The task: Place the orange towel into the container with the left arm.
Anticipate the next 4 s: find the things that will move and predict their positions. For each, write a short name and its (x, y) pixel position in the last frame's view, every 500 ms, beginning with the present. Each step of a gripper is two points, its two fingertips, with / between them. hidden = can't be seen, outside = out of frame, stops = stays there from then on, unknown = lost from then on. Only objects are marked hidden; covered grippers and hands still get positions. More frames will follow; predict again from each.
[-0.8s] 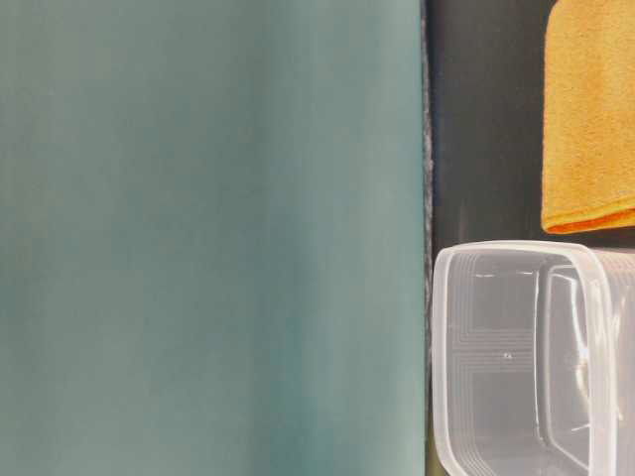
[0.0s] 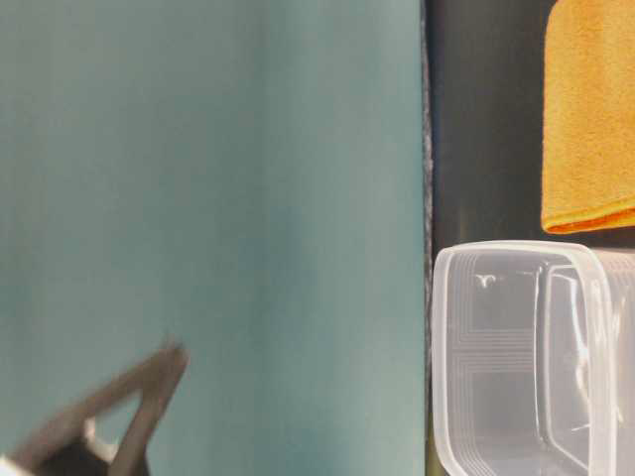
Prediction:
orange towel: (595, 111) (595, 111) (595, 111) (597, 109) (579, 107) (302, 239) (402, 338) (492, 376) (558, 382)
robot gripper: (183, 348)/(173, 345) (375, 190)/(366, 179) (569, 65)/(560, 49) (623, 83)/(621, 71) (579, 90)/(574, 79) (262, 261)/(259, 252) (362, 372)/(359, 360) (395, 419)/(381, 393) (385, 433)/(356, 389)

